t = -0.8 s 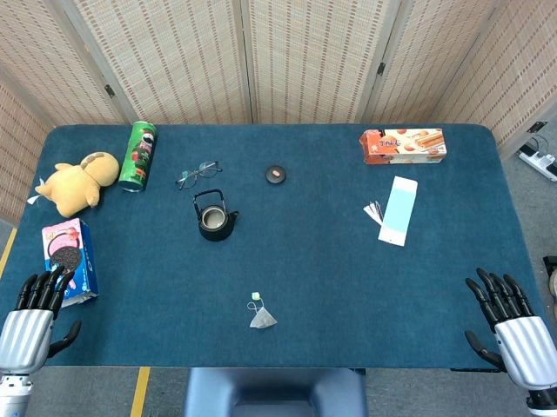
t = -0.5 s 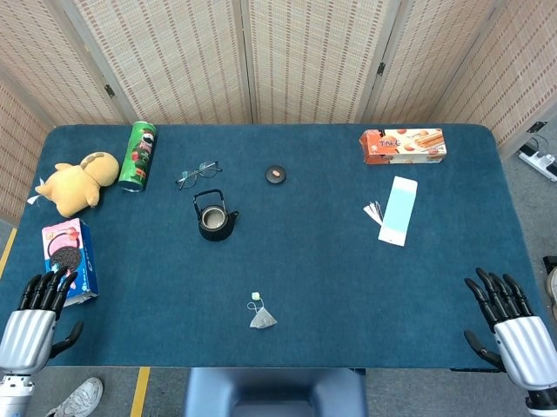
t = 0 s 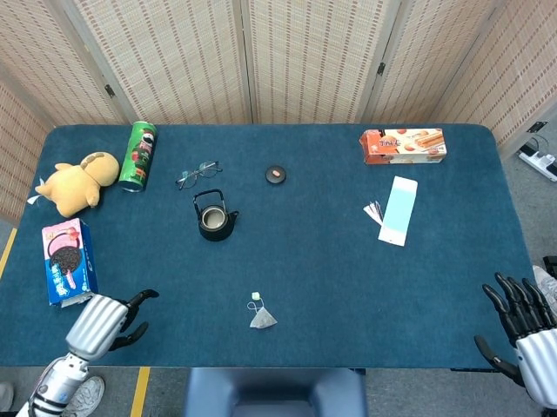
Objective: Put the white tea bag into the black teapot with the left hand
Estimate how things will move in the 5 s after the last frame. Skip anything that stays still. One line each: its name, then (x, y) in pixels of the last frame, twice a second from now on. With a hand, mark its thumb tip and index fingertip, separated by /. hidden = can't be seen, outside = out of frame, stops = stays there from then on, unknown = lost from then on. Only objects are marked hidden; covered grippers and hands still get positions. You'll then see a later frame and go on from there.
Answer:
white tea bag: (262, 316) (262, 316) (262, 316) (262, 316) (262, 316) (262, 316) (261, 315) (242, 273) (229, 232) (229, 225) (216, 216)
left robot hand: (146, 324)/(158, 295) (193, 317)/(203, 296) (226, 306)/(235, 291) (246, 301)/(253, 289) (252, 301)/(257, 293) (251, 301)/(254, 295) (245, 289)/(247, 284) (228, 252)/(229, 245) (216, 213)/(217, 205) (214, 198)/(214, 191) (203, 200)/(203, 193)
right robot hand: (477, 337)/(485, 286) (500, 352)/(520, 303) (506, 366)/(528, 319) (516, 370)/(542, 326) (526, 371)/(555, 329) (533, 375)/(555, 333) (540, 376)/(555, 333) (533, 364)/(555, 320) (520, 348)/(551, 301) (512, 338)/(541, 287) (508, 333)/(534, 282)

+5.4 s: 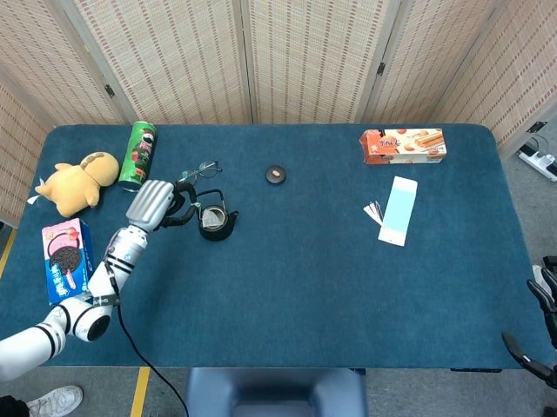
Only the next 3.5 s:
left robot hand: (194, 208)/(193, 202) (197, 259)/(197, 254) (185, 272)/(196, 248) (171, 268)/(186, 231) (188, 249)/(201, 214) (195, 253)/(209, 222) (200, 257)/(212, 228) (191, 246)/(205, 209)
right robot hand: (504, 333)/(528, 281) (498, 338)/(518, 287) (502, 339)/(525, 287) (499, 336)/(520, 285) (501, 331)/(524, 279) (504, 329)/(528, 277) (506, 328)/(531, 276) (502, 330)/(524, 277)

